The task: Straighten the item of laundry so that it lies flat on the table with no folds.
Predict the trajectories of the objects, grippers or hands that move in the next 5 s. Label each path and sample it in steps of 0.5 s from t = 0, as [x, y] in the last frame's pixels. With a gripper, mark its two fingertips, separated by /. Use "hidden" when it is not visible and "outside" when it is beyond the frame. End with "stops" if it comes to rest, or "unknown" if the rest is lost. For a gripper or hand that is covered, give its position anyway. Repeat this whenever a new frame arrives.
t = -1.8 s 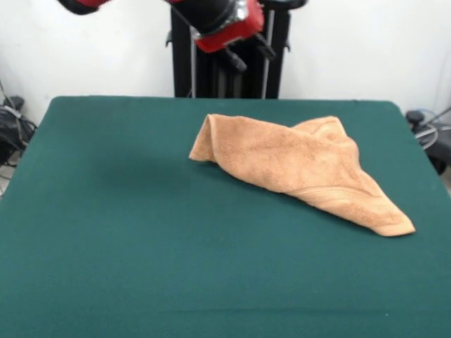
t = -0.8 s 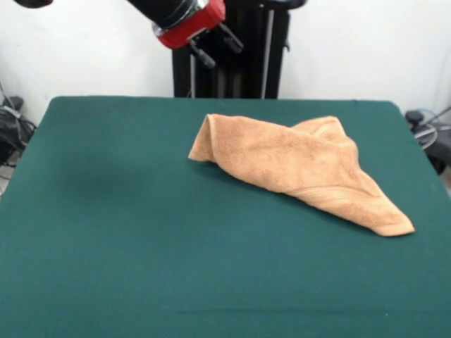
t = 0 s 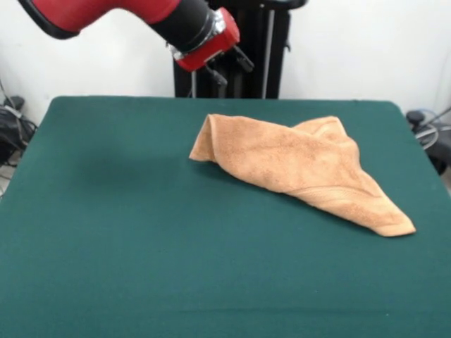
gripper: [251, 69]/[231, 82] [252, 77]/[234, 90] [248, 86]/[230, 99] [241, 88]/[223, 102] [231, 85]/[214, 99] [224, 81]/[207, 96] [214, 82]/[198, 96] [198, 82]/[182, 96] [194, 85]/[178, 100] [196, 91]/[181, 107] [197, 96]/[182, 112]

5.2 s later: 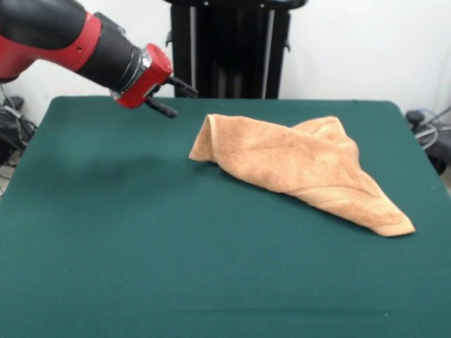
gripper: [197, 97]/[182, 112] [199, 97]/[184, 113] [201, 103]/[185, 118] [203, 107]/[187, 123] [202, 107]/[187, 123] [201, 105]/[186, 121] [202, 102]/[187, 117] [204, 102]/[187, 118] [215, 103]/[198, 119] [224, 104]/[207, 120] [230, 103]/[213, 119]

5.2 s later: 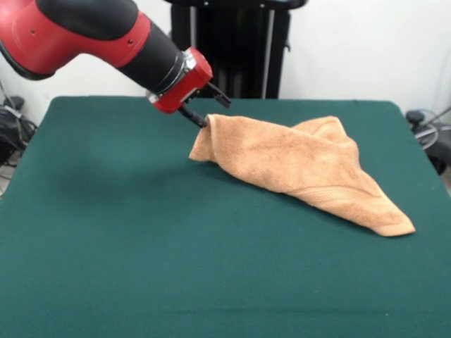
gripper: [230, 106]/[213, 121] [233, 108]/[215, 123] [242, 103]/[225, 119] [251, 102]/[234, 118] [253, 100]/[236, 116] [252, 101]/[234, 116] [252, 101]/[235, 117] [245, 101]/[227, 116] [233, 99]/[216, 114] stops

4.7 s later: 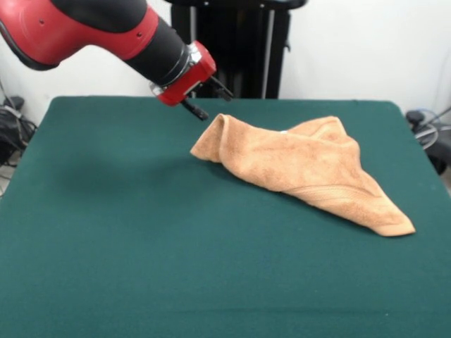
gripper: [231, 99]/[213, 114] [231, 99]/[213, 114] [231, 98]/[213, 113] [227, 99]/[209, 113] [225, 100]/[208, 115] [228, 103]/[210, 118] [235, 107]/[218, 122] [235, 110]/[218, 124] [236, 112]/[219, 127] stops

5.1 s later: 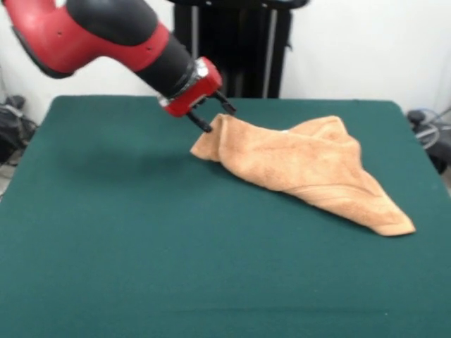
gripper: [234, 113]/[217, 127] [234, 114]/[217, 128] [236, 116]/[218, 130] [251, 108]/[234, 122] [253, 105]/[236, 119] [253, 107]/[236, 121] [250, 111]/[232, 125] [243, 115]/[225, 128] [240, 117]/[222, 129] [233, 126]/[233, 126] [232, 124]/[232, 124]

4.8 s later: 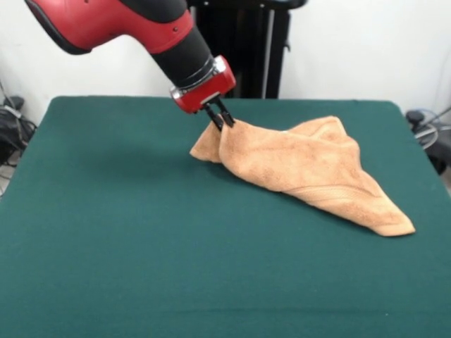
orange towel: [307, 168] [307, 168] [306, 168] [302, 167] [296, 166] [295, 166] [294, 166] [291, 166] [287, 165] [284, 164] [279, 163]
gripper: [233, 126]/[233, 126] [232, 124]/[232, 124] [232, 123]/[232, 123] [226, 120]/[226, 120] [217, 120]/[217, 120] [215, 121]/[215, 121] [215, 120]/[215, 120] [211, 121]/[211, 121] [208, 121]/[208, 121] [204, 120]/[204, 120] [200, 119]/[200, 119]

